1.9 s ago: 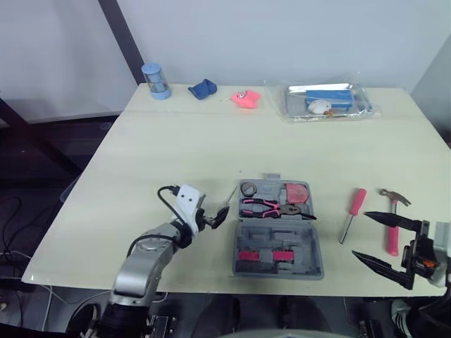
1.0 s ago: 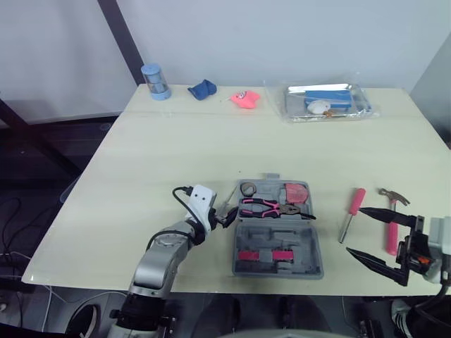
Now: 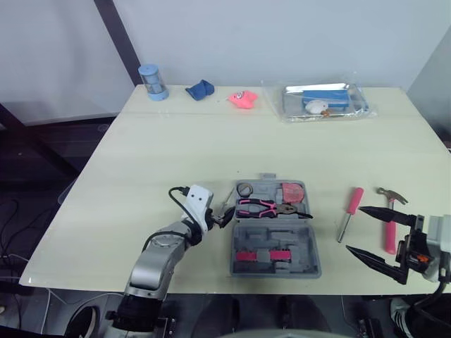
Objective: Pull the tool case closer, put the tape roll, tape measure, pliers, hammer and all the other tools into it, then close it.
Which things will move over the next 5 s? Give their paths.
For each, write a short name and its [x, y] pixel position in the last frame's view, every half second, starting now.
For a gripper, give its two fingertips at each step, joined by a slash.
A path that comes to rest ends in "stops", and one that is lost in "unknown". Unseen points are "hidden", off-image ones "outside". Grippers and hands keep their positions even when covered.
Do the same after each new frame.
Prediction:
clear tester screwdriver: [224, 204] [224, 205] [224, 206] [219, 205] [211, 203] [199, 198] [198, 204] [219, 216] [239, 221] [259, 227] [264, 229]
left gripper: [212, 201]/[235, 206] [211, 202]/[233, 207] [212, 202]/[232, 206] [212, 203]/[226, 206] [209, 206]/[214, 208] [199, 199]/[204, 201] [203, 201]/[206, 205] [224, 212]/[226, 217] [241, 219]/[243, 224] [258, 225]/[259, 230] [263, 226]/[264, 235]
right gripper: [345, 245]/[358, 208] [344, 245]/[358, 208] [344, 246]/[357, 209] [343, 246]/[356, 208] [342, 245]/[354, 206] [338, 248]/[348, 208] [336, 249]/[345, 209] [337, 250]/[346, 210] [340, 252]/[350, 213] [342, 255]/[354, 216] [342, 255]/[354, 217]

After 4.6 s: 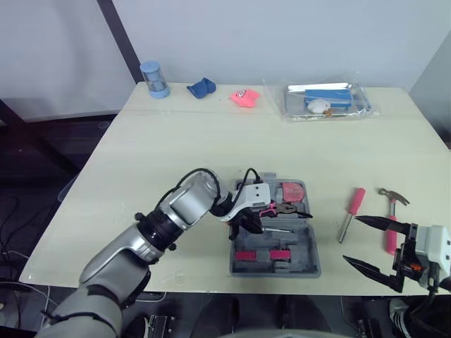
left gripper: [261, 226]/[263, 232] [263, 226]/[265, 236] [265, 226]/[267, 241] [267, 225]/[268, 245] [266, 223]/[267, 242] [273, 202]/[270, 225] [262, 215]/[257, 232] [263, 222]/[261, 237] [266, 230]/[267, 234] stops

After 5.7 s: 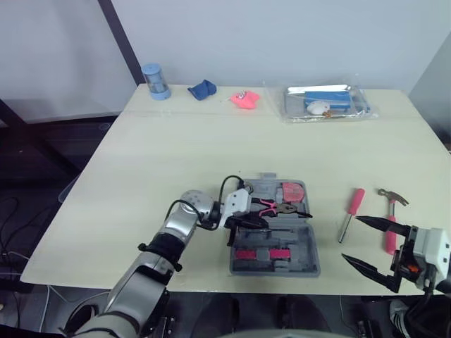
pink-handled hammer: [392, 219] [390, 219] [393, 220] [392, 219] [392, 219] [391, 218] [389, 217] [387, 221] [383, 236] [379, 247] [370, 246]
pink-handled screwdriver: [352, 213] [351, 213] [352, 213] [352, 213] [352, 213] [351, 213] [349, 211] [348, 211] [349, 211] [348, 210] [343, 208]
left gripper: [268, 223]/[268, 227] [221, 186]/[222, 189] [135, 225]/[156, 239] [146, 210]/[166, 226] [180, 189]/[196, 212] [212, 178]/[218, 213] [222, 175]/[223, 214] [225, 177]/[223, 218] [225, 188]/[218, 232] [225, 196]/[214, 243] [226, 197]/[214, 244]
right gripper: [341, 254]/[355, 217] [373, 243]/[397, 220] [428, 264]/[450, 254] [420, 250]/[450, 243] [403, 216]/[436, 213] [383, 199]/[413, 196] [373, 198]/[400, 195] [368, 201]/[391, 200] [367, 217]/[383, 214] [363, 229]/[375, 226] [355, 229]/[366, 225]

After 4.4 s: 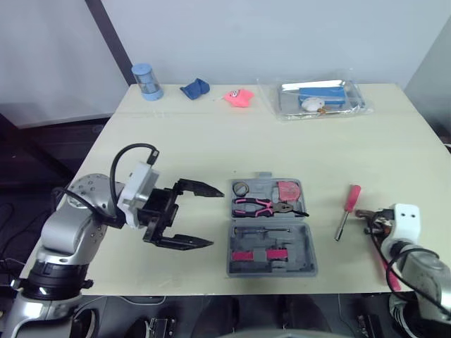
pink-handled hammer: [381, 247] [372, 246] [365, 246] [366, 248] [365, 246] [363, 245] [362, 243] [360, 242] [359, 243] [361, 238] [364, 223]
pink-handled screwdriver: [349, 211] [344, 209] [341, 207] [342, 207] [340, 206] [339, 205] [339, 204] [336, 203] [338, 204] [342, 206] [342, 206]
left gripper: [225, 196]/[214, 243] [226, 197]/[214, 244] [226, 198]/[214, 245] [226, 200]/[215, 247] [228, 198]/[220, 245] [229, 195]/[223, 241] [231, 192]/[226, 237] [234, 189]/[230, 235] [237, 191]/[233, 237] stops
right gripper: [365, 230]/[376, 226] [356, 229]/[368, 225] [350, 228]/[365, 224] [356, 229]/[377, 219] [376, 240]/[369, 213] [374, 235]/[360, 210] [356, 221]/[352, 209] [355, 217]/[351, 209] [365, 232]/[363, 225] [373, 248]/[375, 243] [369, 243]/[373, 238]

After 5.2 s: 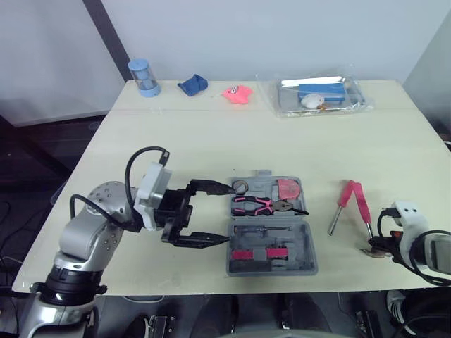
pink-handled hammer: [366, 222] [364, 220] [364, 221] [364, 221] [365, 221] [366, 222] [367, 223] [343, 211] [310, 227] [284, 238] [275, 241]
left gripper: [236, 192]/[231, 239] [232, 200]/[219, 249] [232, 201]/[220, 250] [233, 199]/[222, 249] [234, 198]/[223, 247] [235, 196]/[224, 245] [235, 196]/[223, 246] [224, 199]/[216, 243] [208, 206]/[200, 249] [201, 213]/[191, 255] [198, 219]/[185, 263]
right gripper: [368, 242]/[372, 237] [364, 236]/[369, 230] [363, 232]/[372, 229] [361, 229]/[378, 227] [356, 232]/[380, 230] [366, 234]/[375, 232] [367, 236]/[374, 233] [352, 220]/[354, 215] [321, 232]/[322, 226] [297, 239]/[297, 234] [286, 242]/[286, 236]

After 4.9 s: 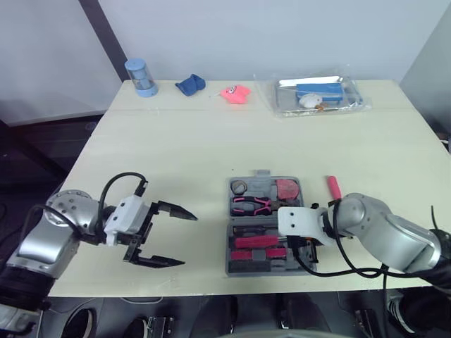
left gripper: [198, 219]/[185, 263] [198, 219]/[185, 263] [197, 218]/[186, 261] [198, 217]/[187, 260] [200, 217]/[189, 260] [193, 201]/[194, 237] [148, 205]/[165, 222] [145, 206]/[163, 223] [175, 199]/[185, 228] [211, 191]/[211, 232] [225, 188]/[221, 234]
right gripper: [288, 242]/[288, 236] [280, 242]/[280, 236] [278, 247]/[278, 231] [262, 238]/[264, 230] [263, 239]/[263, 234] [303, 219]/[304, 214] [391, 235]/[413, 233] [391, 230]/[421, 225] [368, 219]/[393, 214] [345, 209]/[362, 204] [337, 206]/[349, 202]

